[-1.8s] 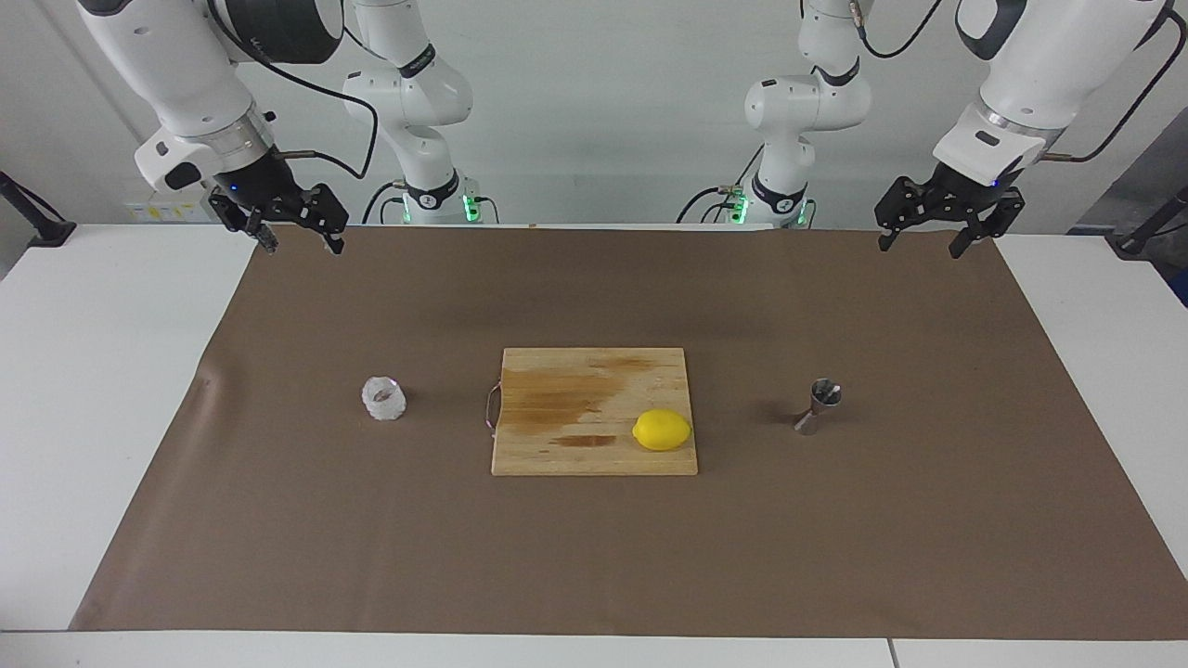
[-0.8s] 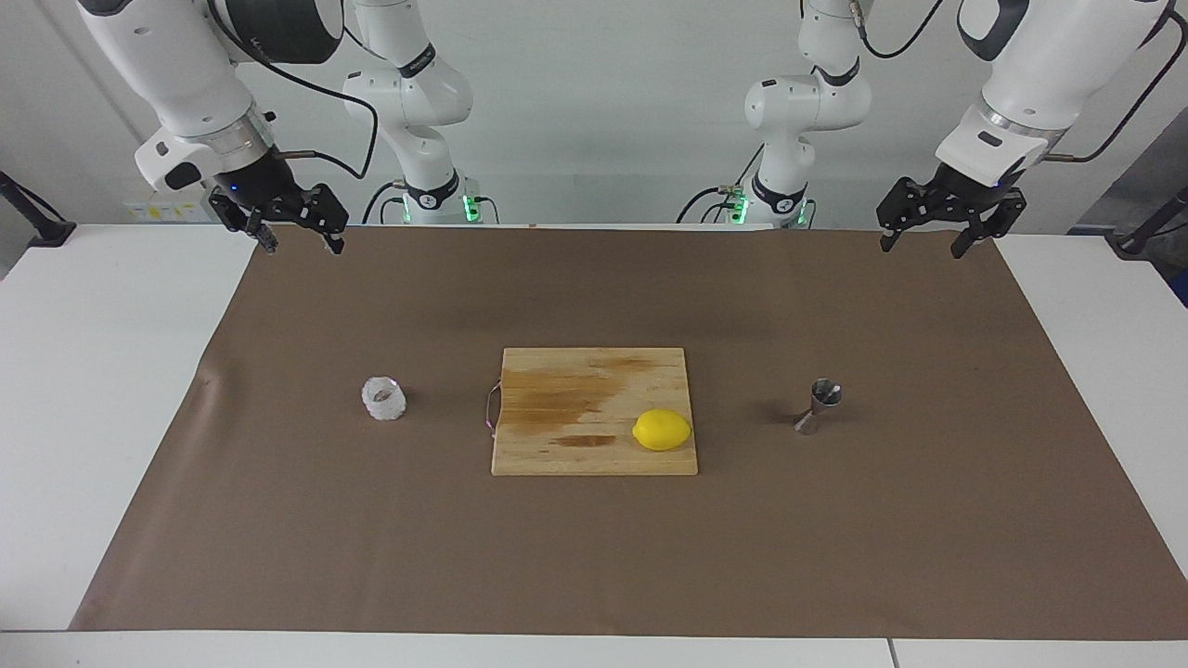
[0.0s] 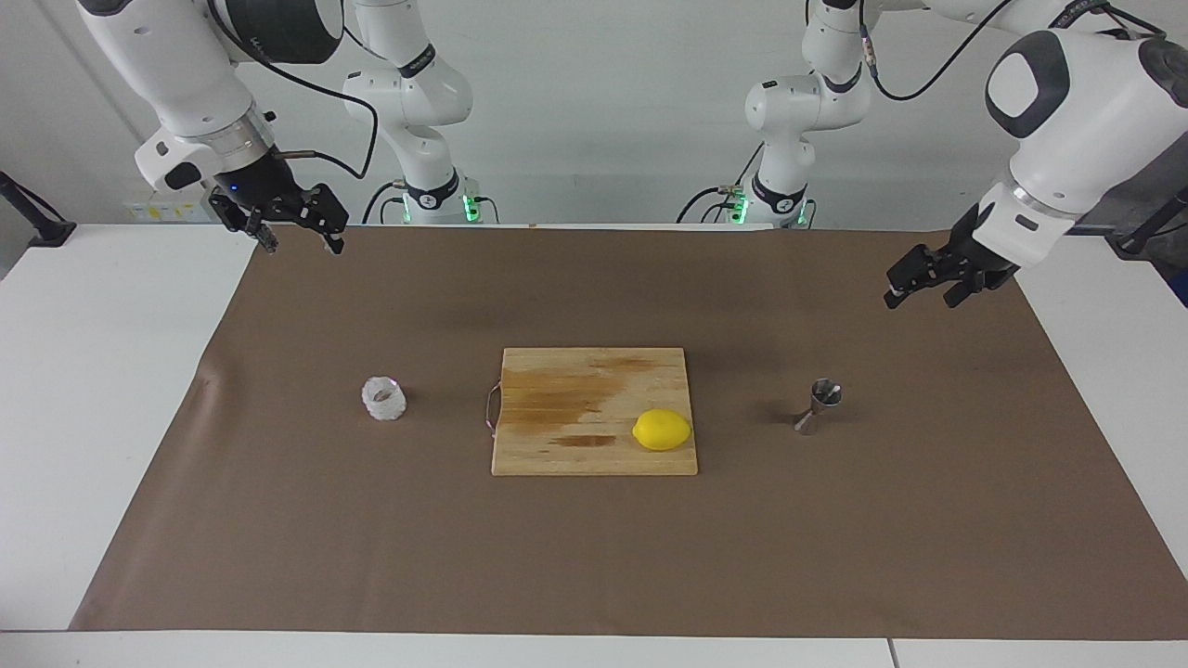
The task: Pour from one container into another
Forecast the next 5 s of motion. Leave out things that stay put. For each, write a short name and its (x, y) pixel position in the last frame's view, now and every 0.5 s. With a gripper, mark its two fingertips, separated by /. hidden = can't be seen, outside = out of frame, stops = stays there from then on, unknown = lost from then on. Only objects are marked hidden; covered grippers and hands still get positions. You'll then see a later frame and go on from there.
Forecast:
metal jigger: (817, 406) (817, 406) (817, 406) (817, 406) (817, 406) (817, 406) (817, 406) (817, 406) (817, 408) (813, 406) (783, 393)
robot's left gripper: (894, 302)/(949, 301) (893, 347)/(917, 325) (884, 374)/(871, 338) (888, 399)/(856, 355) (871, 420)/(835, 376) (850, 421)/(814, 378) (850, 422)/(814, 379) (849, 422)/(813, 379) (835, 415)/(816, 393) (835, 414)/(816, 391) (803, 401)/(785, 375)

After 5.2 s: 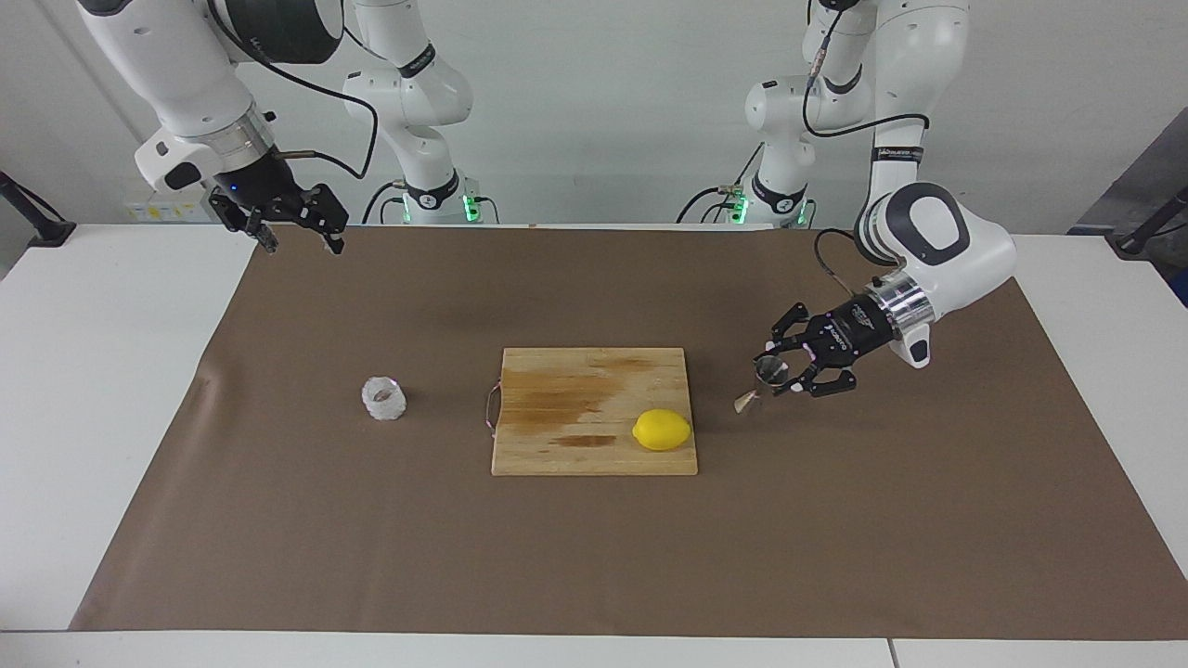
metal jigger: (759, 384) (678, 384) (628, 381) (576, 380) (561, 384) stops
robot's left gripper: (775, 394)/(758, 367) (695, 393)/(675, 368) (640, 389)/(619, 366) (582, 390)/(564, 367) (567, 395)/(551, 372) (567, 395)/(550, 373) (568, 397)/(550, 372) (572, 399)/(551, 371) (580, 401)/(549, 360) (583, 388)/(547, 348) (626, 409)/(590, 366)
robot's right gripper: (276, 247)/(337, 248) (276, 247)/(337, 248) (276, 247)/(337, 248) (276, 247)/(337, 248) (276, 247)/(337, 248) (276, 247)/(337, 248) (276, 247)/(337, 248) (276, 247)/(337, 248) (276, 247)/(337, 248) (261, 265)/(326, 247) (273, 330)/(323, 290)

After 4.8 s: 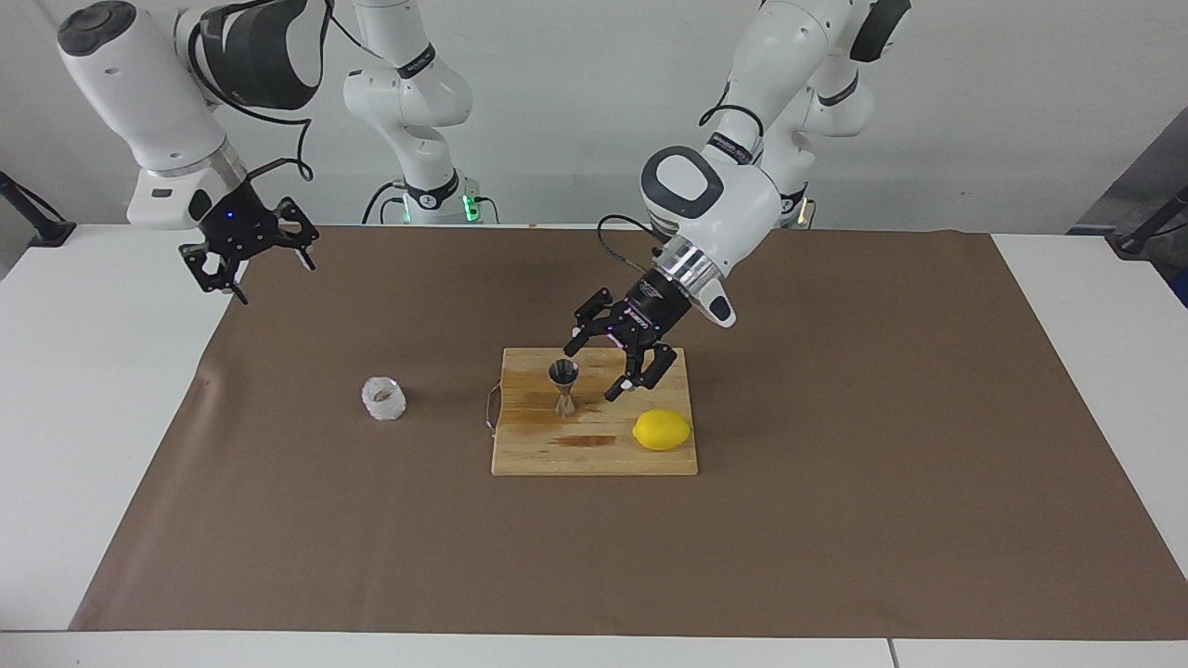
small translucent white cup: (382, 397) (382, 397) (382, 397) (382, 397) (382, 397) (383, 397) (385, 397) (386, 399) (431, 388) (498, 367) (536, 366)
robot's left gripper: (610, 399)/(571, 358) (640, 416)/(612, 375) (679, 430)/(672, 393) (719, 424)/(742, 394) (794, 400)/(838, 381) (849, 365)/(904, 356) (880, 319)/(940, 315) (909, 276)/(973, 275) (904, 261)/(968, 260) (892, 251)/(956, 252) (891, 250)/(954, 252)
robot's right gripper: (249, 301)/(310, 269) (307, 387)/(343, 339) (353, 413)/(374, 364) (377, 411)/(390, 363) (381, 424)/(394, 377) (391, 432)/(403, 386) (391, 428)/(402, 385) (396, 421)/(403, 396) (439, 413)/(447, 386) (504, 395)/(515, 367) (533, 393)/(541, 367)

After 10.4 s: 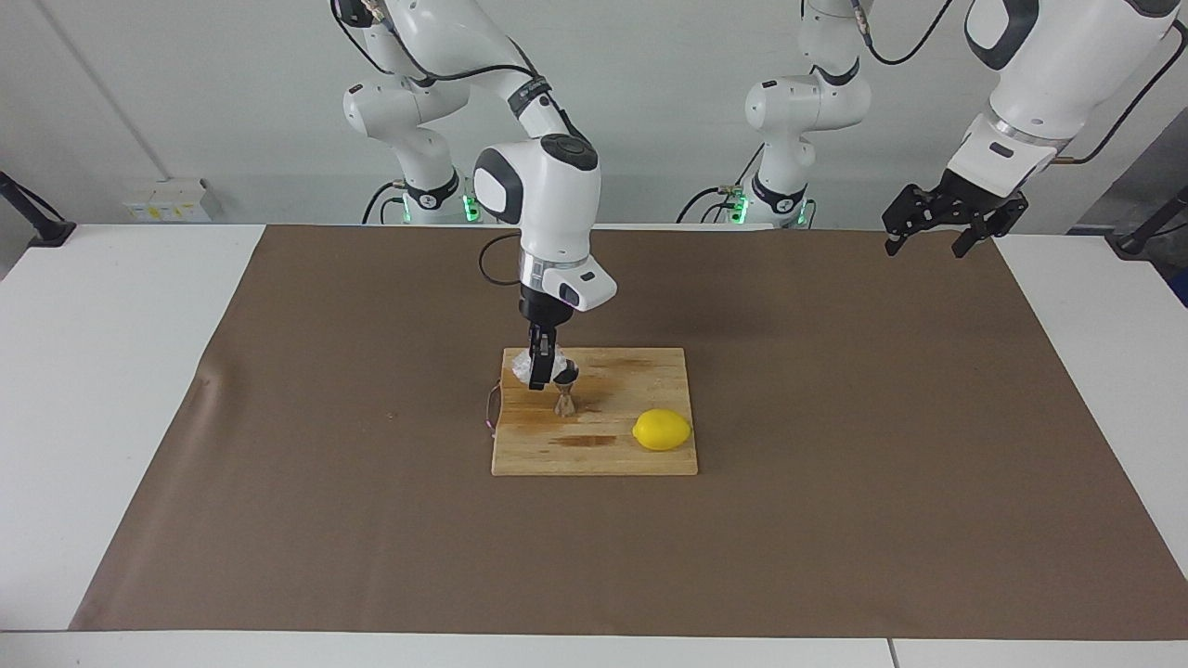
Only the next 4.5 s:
small translucent white cup: (537, 367) (532, 358) (466, 359) (416, 374) (401, 400) (393, 408) stops
robot's right gripper: (536, 390)/(536, 369) (530, 383)/(534, 362) (456, 389)/(467, 364) (415, 398)/(428, 374) (404, 424)/(416, 401) (398, 436)/(417, 398) (395, 412)/(419, 368) (358, 375)/(399, 333) (319, 336)/(375, 308) (287, 255)/(352, 253)

